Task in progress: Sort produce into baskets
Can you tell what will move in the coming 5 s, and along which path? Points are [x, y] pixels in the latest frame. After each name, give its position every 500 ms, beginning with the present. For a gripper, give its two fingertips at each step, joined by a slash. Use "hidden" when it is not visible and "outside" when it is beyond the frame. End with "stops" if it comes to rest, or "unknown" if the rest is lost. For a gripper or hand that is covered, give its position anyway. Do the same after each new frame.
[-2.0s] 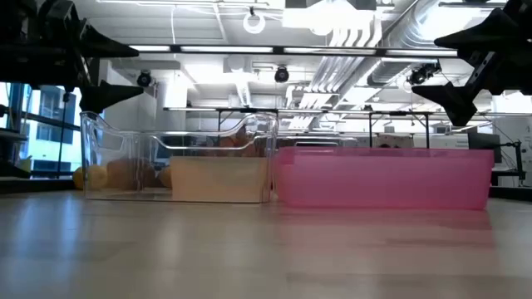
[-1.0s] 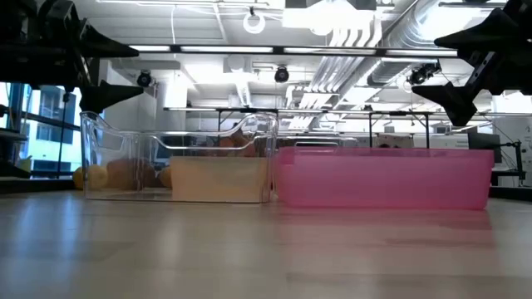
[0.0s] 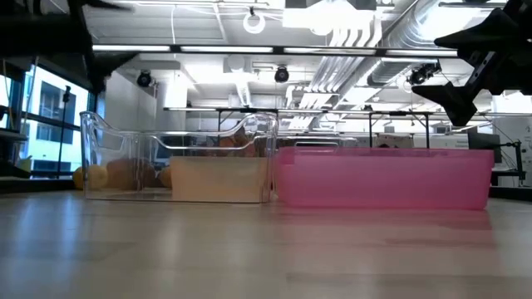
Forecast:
dark red round fruit: [141, 174] [141, 174] [141, 174] [141, 174] [141, 174] [142, 174] [153, 163] [177, 135] [201, 107] [219, 118] [234, 138]
robot's left gripper: [145, 43]/[138, 3] [134, 66]/[160, 61] [121, 125]/[142, 132] [126, 153]/[143, 158] [127, 170]/[145, 175] [125, 176]/[144, 183] [123, 182]/[143, 188] [127, 176]/[148, 181] [187, 118]/[208, 109] [221, 102]/[239, 92] [224, 135]/[246, 124]

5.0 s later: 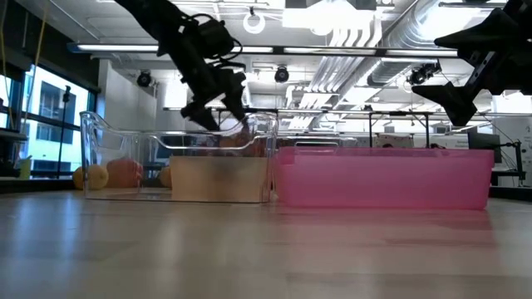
dark red round fruit: [234, 138] [238, 151] [242, 164] [246, 177] stops
robot's left gripper: [224, 135]/[246, 124] [228, 83]/[246, 66] [222, 57]/[240, 34] [231, 33]/[247, 6] [232, 29]/outside [230, 27]/outside [231, 25]/outside [231, 25]/outside [232, 22]/outside [224, 3]/outside outside
robot's right gripper: [434, 48]/[413, 91] [431, 50]/[412, 91] [426, 26]/[417, 66] outside/[403, 43] [394, 10]/[404, 47] outside outside outside outside [445, 66]/[452, 85] [246, 72]/[258, 89]

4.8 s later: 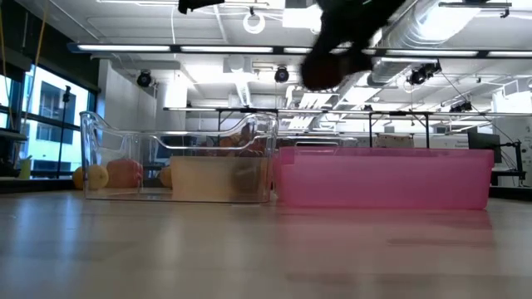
red apple: [322, 71] [233, 103] [233, 123] hidden hidden hidden hidden hidden hidden hidden hidden
dark avocado: hidden hidden hidden hidden hidden hidden hidden hidden [375, 109] [303, 98] [249, 101]
robot's right gripper: [302, 69]/[315, 84] [222, 97]/[236, 113] [220, 121]/[237, 136] [228, 108]/[246, 124] [335, 143]/[353, 146] [398, 170]/[430, 169] [398, 191]/[431, 188] [408, 183]/[425, 179] [360, 111]/[375, 120] [284, 88]/[295, 106] [235, 100]/[247, 115]

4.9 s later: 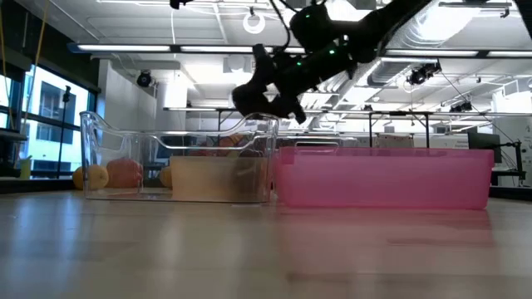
robot's left gripper: outside outside outside outside outside outside [109, 53]/outside [30, 78]/outside outside outside outside
robot's right gripper: [238, 100]/[250, 114] [234, 102]/[250, 118] [248, 93]/[265, 113] [356, 61]/[370, 90] [492, 35]/[516, 95] [511, 48]/[504, 106] [477, 62]/[472, 110] [442, 70]/[451, 110] [434, 71]/[448, 110] stops

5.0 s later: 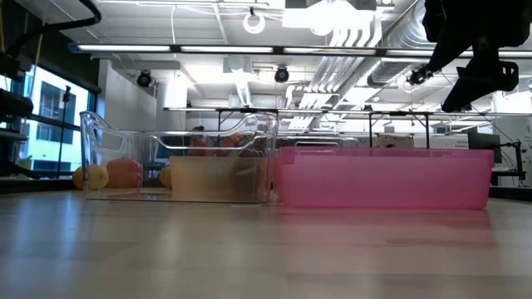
dark red apple: hidden hidden [104, 4] [234, 14] [260, 45] [250, 81] [244, 102] hidden hidden hidden hidden
robot's left gripper: outside outside [128, 11]/outside [239, 23]/[251, 2] [264, 70]/[279, 57] [241, 101]/[256, 95] [232, 115]/[252, 108] [233, 113]/[254, 103] [225, 57]/[241, 39] [199, 50]/[214, 33] [165, 82]/[183, 60]
robot's right gripper: [432, 72]/[445, 109] [428, 74]/[440, 109] [427, 73]/[440, 109] [396, 54]/[413, 93] [372, 31]/[391, 73] [356, 38]/[378, 79] [331, 44]/[356, 85] [328, 51]/[352, 89] [328, 51]/[352, 91] [329, 50]/[352, 92] [321, 51]/[344, 95]

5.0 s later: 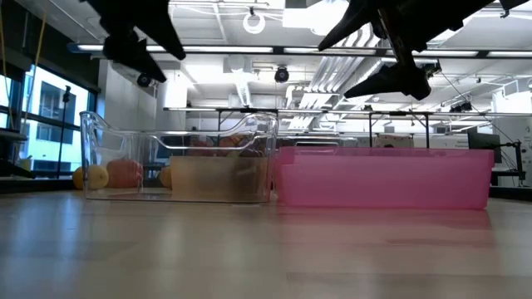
yellow lemon: hidden hidden hidden hidden hidden [22, 43] [163, 61] [181, 138] [204, 179] [211, 180] [211, 180]
robot's left gripper: [165, 82]/[183, 60] [121, 109]/[138, 83] outside outside outside [33, 65]/[52, 37] [168, 74]/[182, 62] [189, 83]/[206, 63] [188, 73]/[203, 48] [188, 74]/[204, 48] [192, 65]/[206, 35]
robot's right gripper: [321, 51]/[344, 95] [312, 48]/[336, 91] [312, 47]/[335, 90] [317, 59]/[342, 100] [322, 66]/[346, 106] [315, 49]/[337, 94] [312, 37]/[331, 85] outside/[326, 57] outside/[436, 41] outside outside

